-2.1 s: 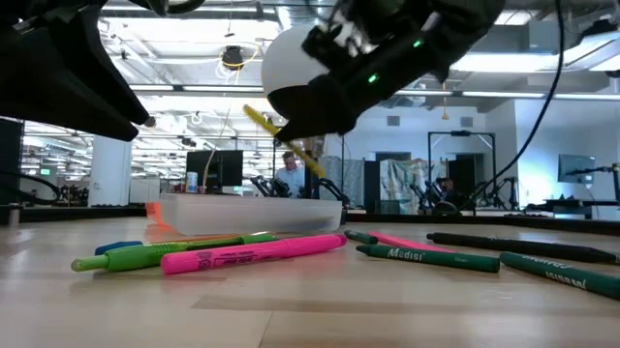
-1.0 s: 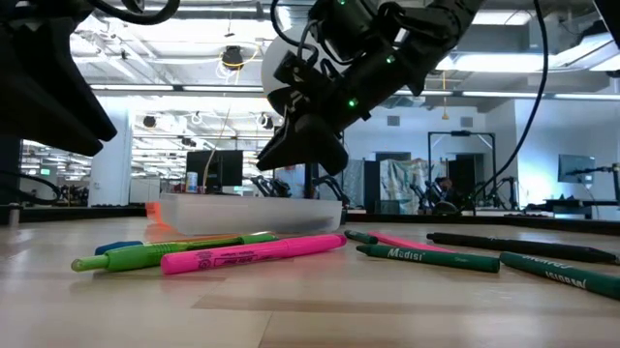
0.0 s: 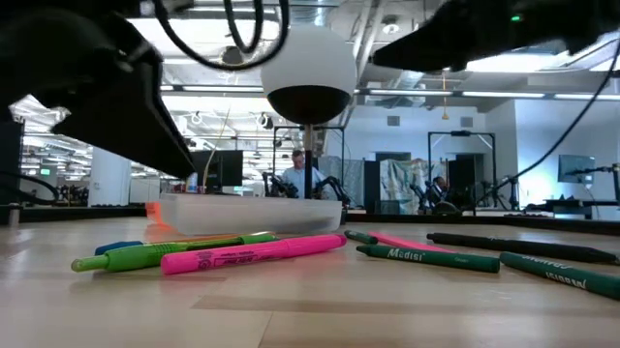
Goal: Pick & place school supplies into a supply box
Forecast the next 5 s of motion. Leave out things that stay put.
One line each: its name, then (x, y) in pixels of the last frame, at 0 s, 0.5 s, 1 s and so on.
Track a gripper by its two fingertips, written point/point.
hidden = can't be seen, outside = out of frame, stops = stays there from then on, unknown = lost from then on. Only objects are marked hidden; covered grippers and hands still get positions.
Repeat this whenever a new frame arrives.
orange pencil with blue eraser: (181, 242) (181, 242) (181, 242) (172, 242) (154, 243) (137, 243) (120, 244) (103, 245) (94, 245) (97, 221) (108, 160)
robot's left gripper: (193, 166)/(192, 174) (209, 206)/(214, 209) (222, 233)/(231, 236) (201, 250)/(207, 254) (154, 266)/(154, 267) (83, 279)/(81, 281) (3, 281)/outside outside (11, 275)/(7, 277) (18, 226)/(13, 228) (125, 161)/(124, 163)
robot's right gripper: (376, 58)/(374, 61) (401, 75)/(399, 79) (405, 85)/(403, 88) (405, 85)/(403, 88) (404, 94)/(402, 97) (404, 109)/(401, 111) (403, 118)/(401, 119) stops

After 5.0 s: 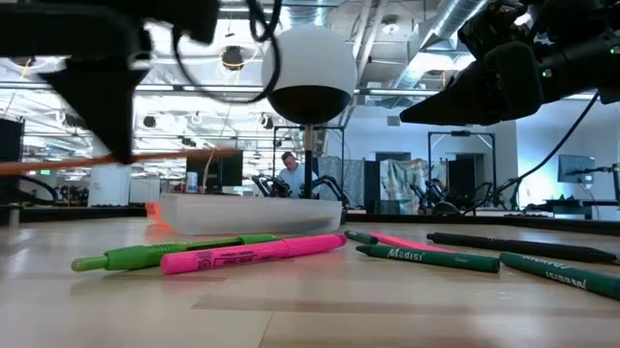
orange pencil with blue eraser: (108, 160) (199, 156) (254, 165) (248, 178) (248, 177) (249, 176) hidden hidden hidden hidden hidden
robot's left gripper: (125, 161)/(124, 163) (218, 153)/(219, 154) (271, 163)/(271, 164) (258, 180)/(258, 181) (256, 176)/(256, 178) (255, 176)/(255, 178) (256, 172)/(255, 181) (223, 152)/(216, 164) (214, 78)/(210, 95) (234, 33)/(232, 51) (400, 38)/(381, 41)
robot's right gripper: (403, 117)/(401, 118) (403, 117)/(401, 118) (405, 124)/(403, 125) (407, 129)/(404, 130) (407, 129)/(404, 130) (406, 129)/(404, 130) (408, 132)/(405, 133) (433, 156)/(429, 159) (487, 119)/(480, 129) (535, 127)/(531, 134) (578, 129)/(576, 130)

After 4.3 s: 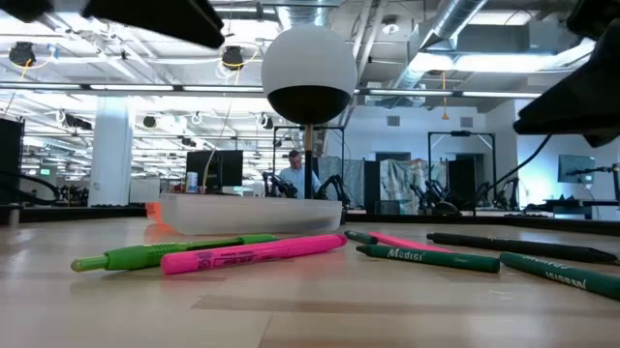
robot's left gripper: (220, 29)/(219, 43) (327, 82)/(319, 100) (416, 37)/(397, 47) (456, 67)/(460, 77) (378, 83)/(378, 85) (253, 115)/(246, 117) (180, 102)/(171, 100) (160, 151)/(151, 153) (142, 146)/(129, 145) (126, 138)/(110, 136) (110, 135)/(92, 132)
robot's right gripper: (524, 118)/(518, 127) (560, 137)/(556, 141) (592, 128)/(591, 128) (541, 68)/(541, 68) (571, 67)/(570, 67) (577, 81)/(577, 81) (526, 88)/(527, 89) (466, 59)/(473, 61) (397, 16)/(404, 22) (390, 65)/(397, 66) (424, 64)/(425, 74)

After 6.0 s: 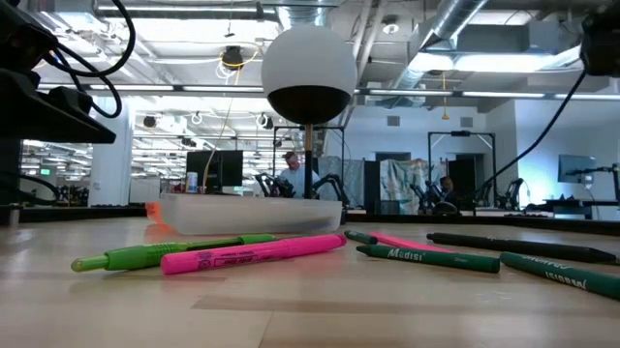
black pen: hidden hidden hidden hidden hidden hidden hidden (596, 173) (447, 129) (297, 85) (253, 109)
robot's right gripper: outside outside outside outside outside outside outside outside (439, 111)/(439, 111) (288, 86)/(288, 85) (264, 105)/(264, 105)

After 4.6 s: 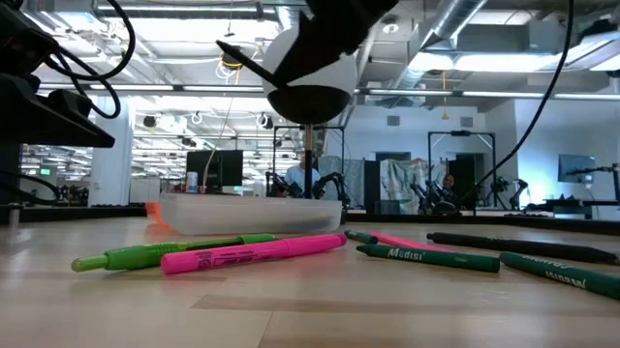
black pen: (267, 76) (250, 117) (237, 165) hidden hidden hidden hidden hidden hidden hidden hidden
robot's left gripper: (112, 141)/(97, 139) (112, 141)/(97, 140) (111, 145)/(96, 144) (111, 145)/(96, 144) (106, 149)/(90, 145) (101, 151)/(85, 144) (98, 152)/(81, 144) (96, 151)/(78, 143) (104, 146)/(90, 137) (132, 102)/(122, 86) (207, 97)/(197, 84)
robot's right gripper: (277, 83)/(277, 83) (253, 118)/(253, 118) (246, 171)/(246, 169) (258, 184)/(259, 178) (268, 155)/(268, 147) (291, 107)/(287, 107) (295, 94)/(290, 96) outside outside outside/(455, 3) (457, 49)/(450, 53)

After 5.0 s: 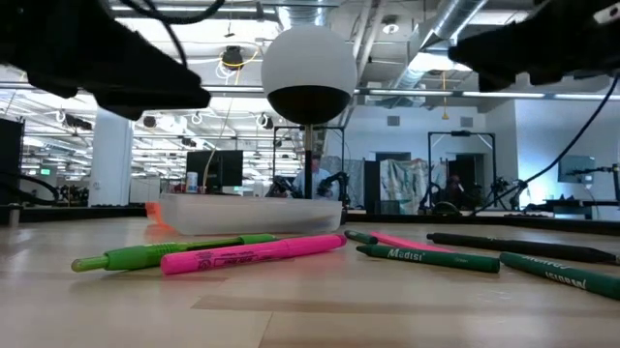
lime green pen: (172, 251) (172, 251) (172, 251) (177, 247) (181, 244) (186, 240) (169, 235) (150, 223) (160, 197) (230, 177) (241, 181)
robot's left gripper: (207, 97)/(197, 84) (227, 135)/(227, 122) (216, 212)/(216, 210) (203, 242)/(202, 245) (166, 248)/(167, 255) (164, 254)/(161, 262) (129, 256)/(128, 260) (114, 261)/(112, 266) (147, 201)/(145, 203) (222, 178)/(223, 180) (232, 181)/(233, 183)
robot's right gripper: (457, 49)/(450, 53) (447, 98)/(442, 100) (439, 119)/(435, 120) (438, 119)/(434, 120) (438, 121)/(434, 123) (439, 123)/(434, 124) (438, 123)/(434, 124) (441, 133)/(436, 135) (443, 143)/(438, 144) (443, 146)/(439, 146) (446, 164)/(442, 164)

